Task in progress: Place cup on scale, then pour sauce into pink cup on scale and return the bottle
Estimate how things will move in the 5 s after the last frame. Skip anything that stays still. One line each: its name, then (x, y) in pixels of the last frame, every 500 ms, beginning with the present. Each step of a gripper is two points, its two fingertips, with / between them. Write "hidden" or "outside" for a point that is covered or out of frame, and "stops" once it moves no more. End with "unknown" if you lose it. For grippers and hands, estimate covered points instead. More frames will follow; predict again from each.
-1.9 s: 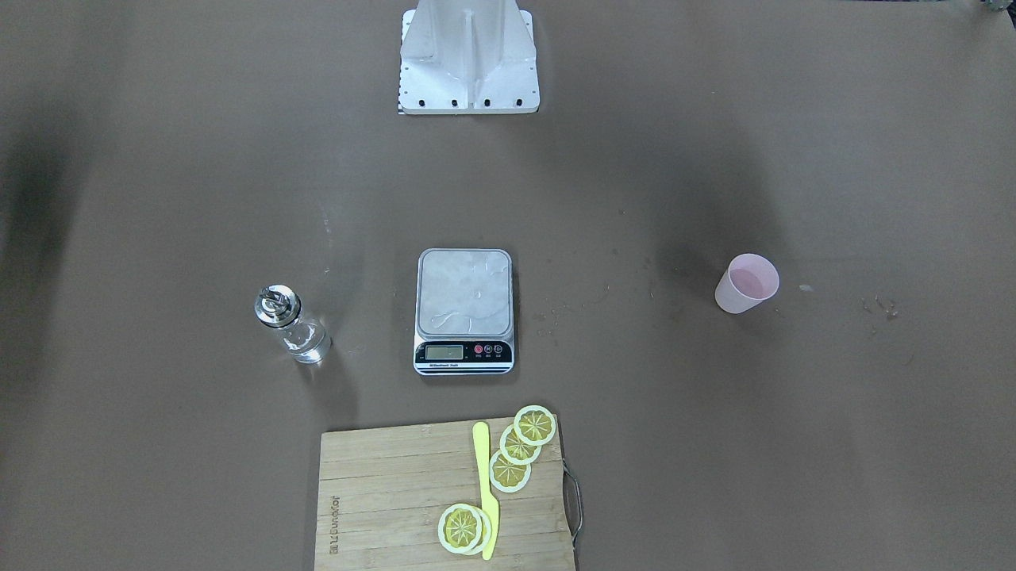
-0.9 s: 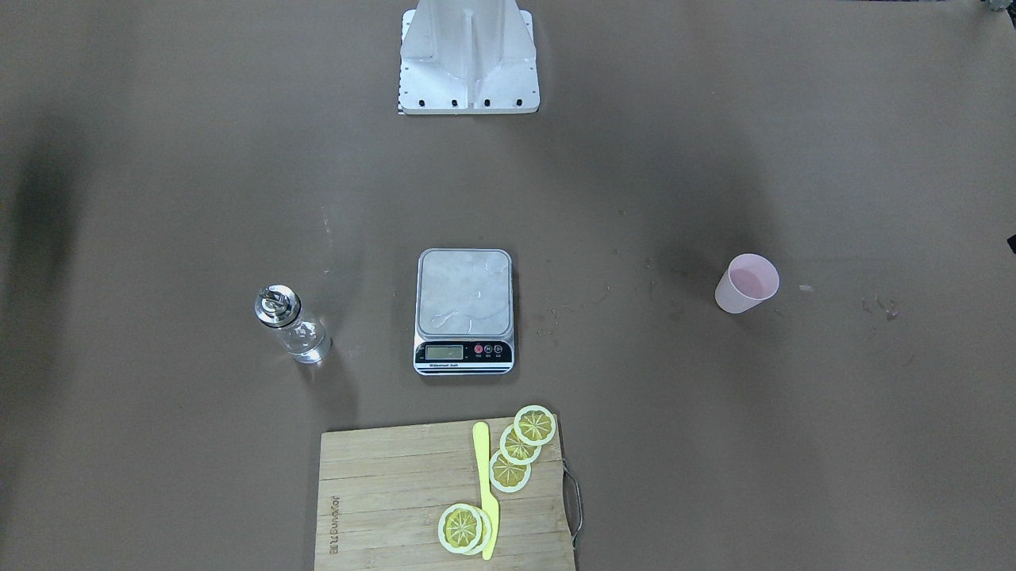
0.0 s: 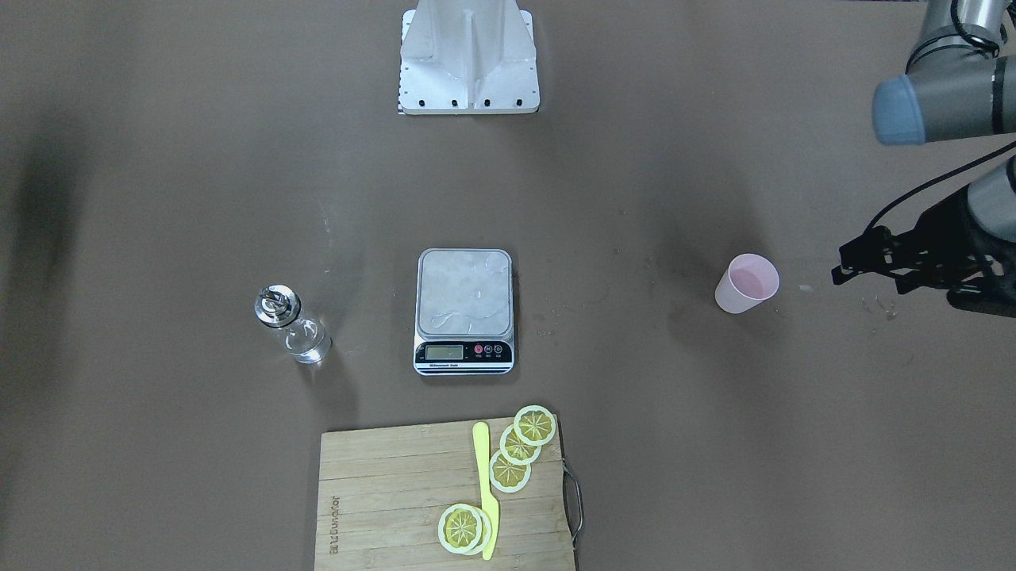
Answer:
pink cup: (746, 284) (746, 284) (746, 284) (746, 284) (746, 284) (746, 284) (746, 284) (746, 284) (741, 285) (736, 285) (700, 280)
robot's left gripper: (893, 289)/(833, 279) (834, 302)/(777, 290) (821, 310)/(765, 297) (818, 310)/(763, 297) (812, 307)/(757, 293) (817, 301)/(765, 285) (814, 299)/(762, 284) (807, 299)/(762, 286) (783, 296)/(760, 290) (758, 293)/(756, 293) (723, 288)/(721, 288)
robot's right gripper: outside outside outside outside (13, 238)/outside (51, 236)/outside (79, 240)/(22, 290) (102, 244)/(47, 295) (110, 249)/(56, 300) stops

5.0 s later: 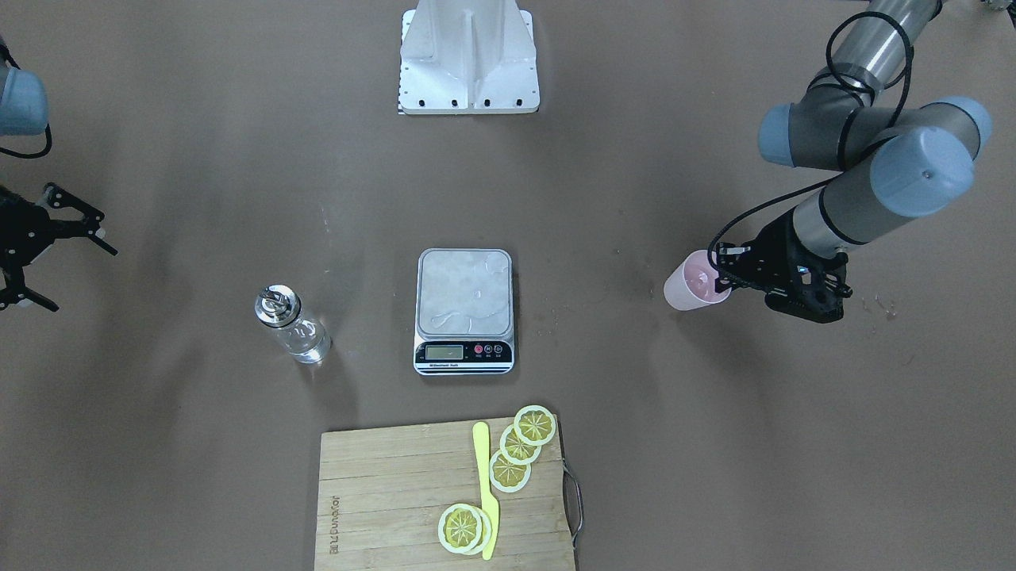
pink cup: (697, 279) (605, 262) (526, 250) (480, 253) (460, 257) (462, 264) (464, 268) (466, 271) stops
robot's left gripper: (717, 288)/(716, 287) (621, 269)/(619, 268) (544, 248)/(542, 248) (499, 250)/(497, 250) (481, 255)/(480, 255) (486, 262)/(485, 262) (495, 273)/(493, 273) (494, 274)/(491, 274) (511, 271)/(470, 269) (529, 264)/(472, 259) (630, 268)/(570, 260)
robot's right gripper: (113, 254)/(58, 305) (126, 255)/(73, 307) (133, 253)/(82, 305) (139, 252)/(88, 304) (146, 251)/(97, 303) (147, 251)/(98, 303) (149, 251)/(100, 303) (149, 252)/(101, 303) (150, 251)/(101, 303) (155, 250)/(108, 302) (183, 248)/(140, 301)

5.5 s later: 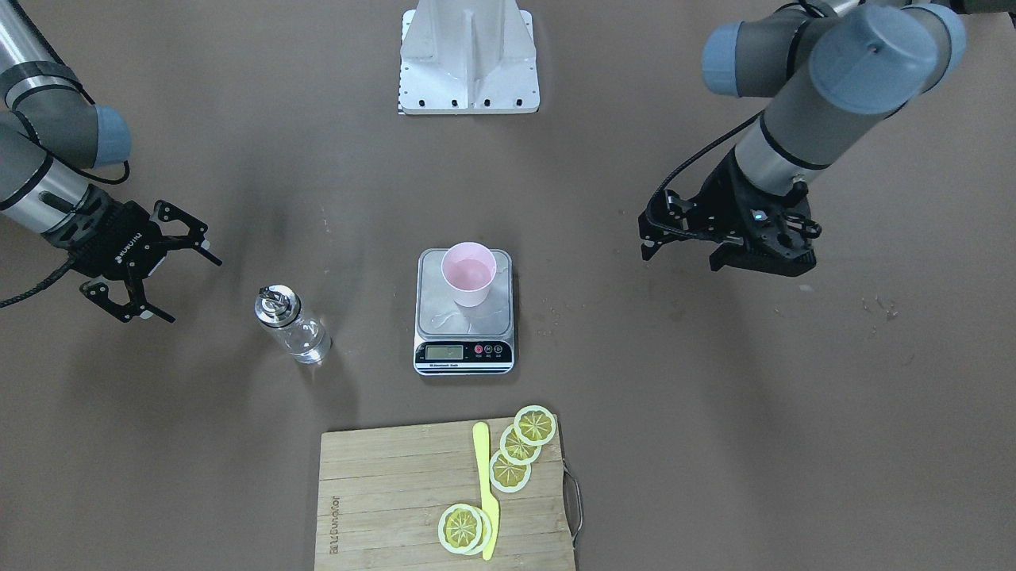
robot's left gripper: (709, 265)/(646, 254) (794, 270)/(728, 259) (902, 266)/(835, 254) (980, 266)/(911, 255) (990, 267)/(922, 256) stops
robot's right gripper: (217, 266)/(174, 317) (227, 273)/(180, 323) (255, 273)/(208, 320) (283, 266)/(238, 311) (296, 271)/(250, 316) (300, 281)/(250, 325) (303, 285)/(253, 327) (306, 286)/(256, 328) (313, 289)/(263, 330) (315, 294)/(266, 335) (316, 299)/(270, 337)

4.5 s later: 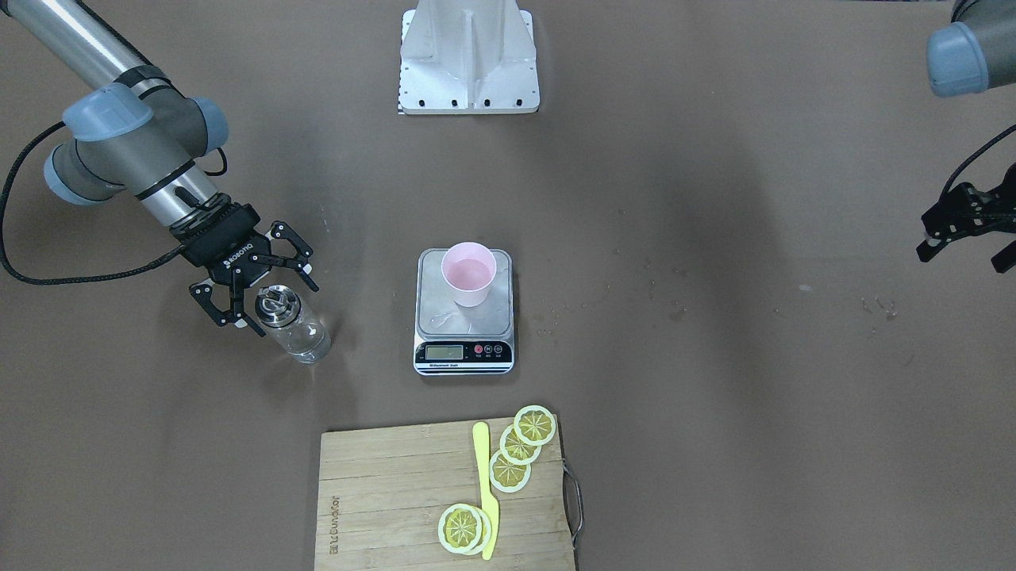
clear glass bottle with metal spout: (294, 325) (294, 325) (294, 325) (294, 325) (297, 324) (297, 325) (296, 320) (296, 316) (297, 305) (304, 271) (311, 247)
robot's left gripper: (993, 268)/(923, 257) (993, 268)/(923, 257) (993, 268)/(923, 257) (993, 268)/(923, 257) (993, 268)/(923, 257) (993, 268)/(923, 257) (993, 267)/(923, 257) (1005, 266)/(935, 254) outside/(974, 245) outside outside
robot's right gripper: (315, 293)/(266, 334) (316, 298)/(270, 337) (317, 302)/(271, 339) (319, 309)/(276, 344) (320, 314)/(283, 344) (319, 317)/(282, 346) (318, 331)/(278, 358) (321, 325)/(277, 350) (326, 304)/(282, 327) (333, 267)/(289, 286) (339, 247)/(296, 262)

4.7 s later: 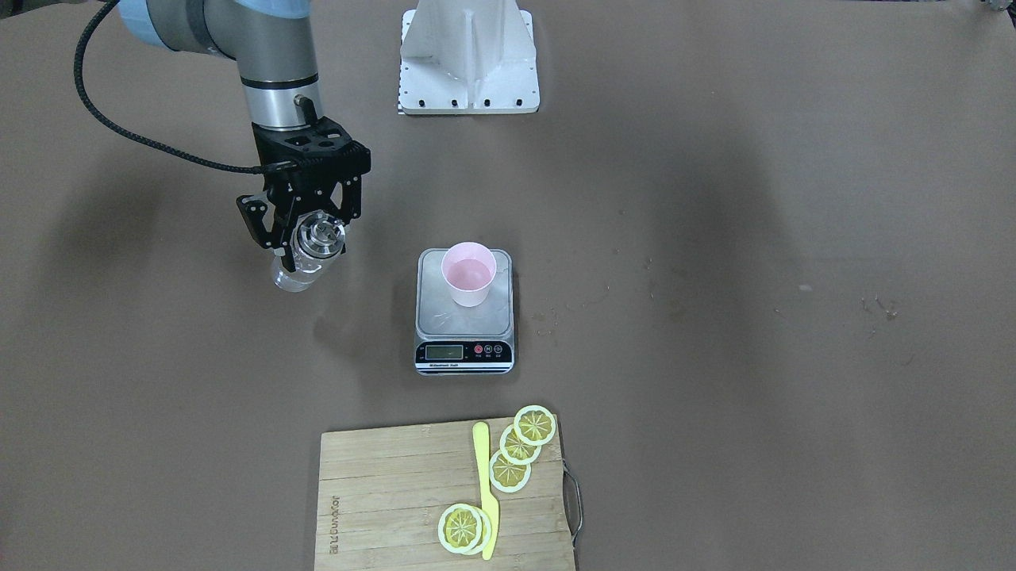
clear glass bottle with metal spout: (308, 254) (314, 240) (322, 232) (332, 238) (339, 243) (334, 243) (330, 243) (335, 243) (346, 245) (349, 249) (351, 254)
robot's right gripper: (337, 254)/(293, 271) (342, 241)/(301, 255) (351, 231)/(313, 243) (364, 236)/(330, 249) (372, 246)/(341, 259) (368, 244)/(339, 256) (354, 244)/(328, 256) (360, 250)/(338, 261) (379, 254)/(361, 265) stops

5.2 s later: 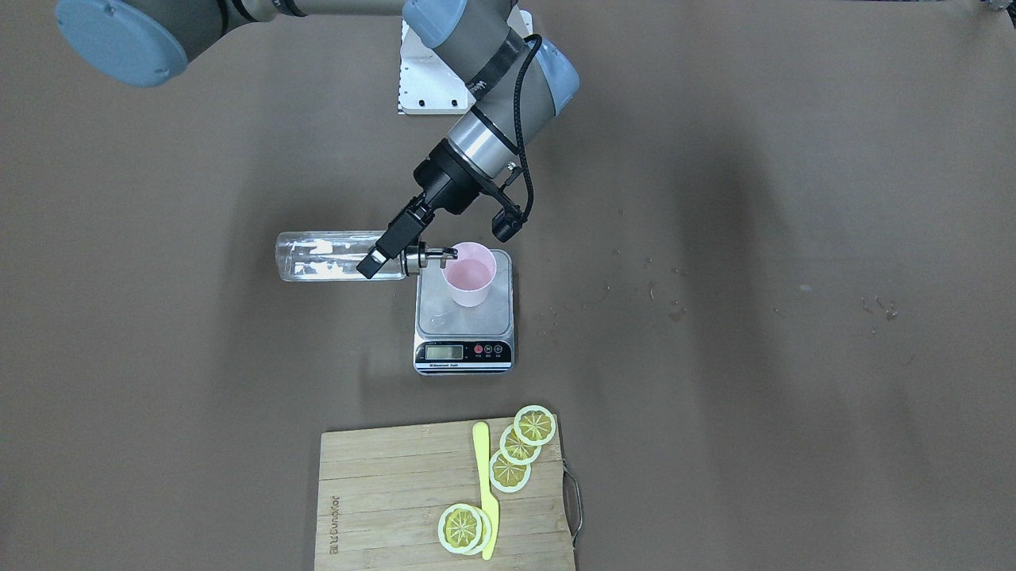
clear glass bottle with metal spout: (352, 255) (352, 260) (351, 264) (351, 269) (352, 275) (349, 284) (316, 317) (283, 350) (246, 360) (206, 348) (166, 336)
robot's right gripper: (372, 262)/(362, 275) (365, 271)/(358, 284) (362, 275)/(359, 287) (366, 274)/(365, 285) (364, 275)/(363, 285) (374, 287)/(365, 297) (363, 320)/(341, 336) (330, 357)/(294, 380) (267, 358)/(216, 383) (218, 345)/(159, 366) (197, 341)/(141, 359)

